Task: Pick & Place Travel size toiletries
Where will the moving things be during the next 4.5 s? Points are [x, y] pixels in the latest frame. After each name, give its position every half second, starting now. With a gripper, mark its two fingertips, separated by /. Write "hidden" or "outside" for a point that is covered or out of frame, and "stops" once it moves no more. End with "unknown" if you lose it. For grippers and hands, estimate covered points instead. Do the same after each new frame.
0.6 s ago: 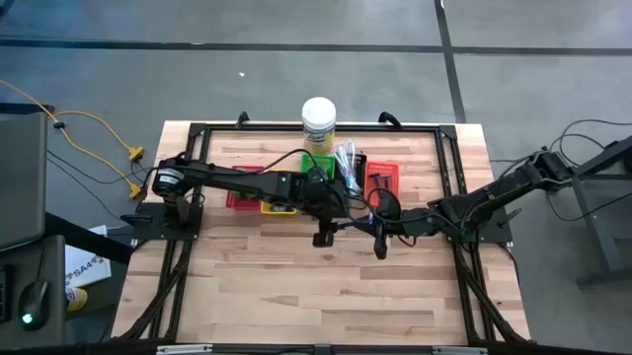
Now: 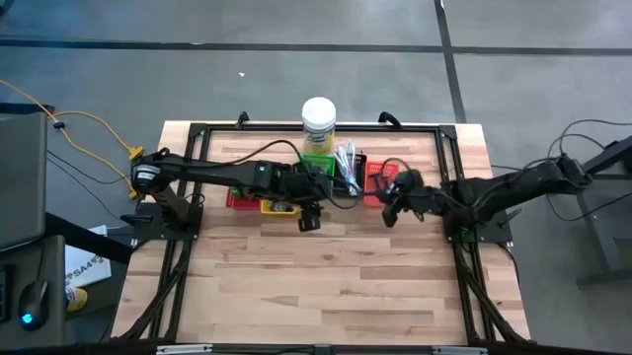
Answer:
robot's left gripper: [322, 189]/[325, 206] [311, 180]/[316, 195] [290, 176]/[296, 189] [265, 172]/[269, 184] [244, 171]/[247, 183] [240, 181]/[240, 195] [248, 195]/[245, 209] [249, 191]/[248, 203] stops
robot's right gripper: [373, 195]/[374, 194] [388, 180]/[389, 179] [387, 186]/[387, 186] [386, 190]/[393, 187] [383, 189]/[393, 187] [380, 185]/[383, 179] [377, 199]/[377, 191] [383, 199]/[383, 192] stops

